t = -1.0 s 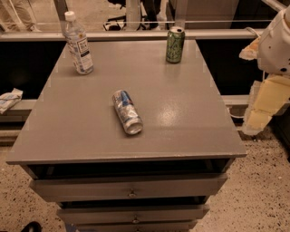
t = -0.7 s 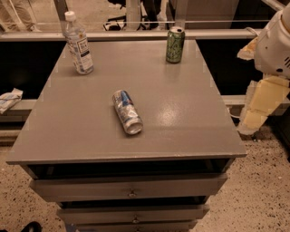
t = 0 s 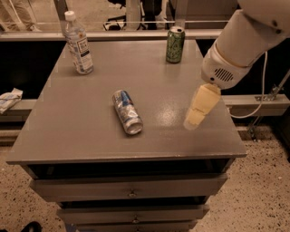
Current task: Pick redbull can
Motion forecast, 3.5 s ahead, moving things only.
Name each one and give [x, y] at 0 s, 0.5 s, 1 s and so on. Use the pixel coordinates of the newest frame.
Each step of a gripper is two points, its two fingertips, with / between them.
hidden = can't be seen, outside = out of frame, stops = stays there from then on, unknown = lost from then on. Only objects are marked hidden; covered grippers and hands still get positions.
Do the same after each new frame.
silver and blue Red Bull can: [127, 112] [127, 112] [127, 112] [127, 112] [127, 112] [128, 112] [130, 104] [134, 93]
robot gripper: [188, 127]/[205, 63] [163, 118]/[188, 63] [143, 109]/[173, 60] [125, 105]/[158, 63] [110, 114]/[145, 76] [113, 119]/[138, 97] [118, 112]/[136, 97] [124, 99]/[137, 86]

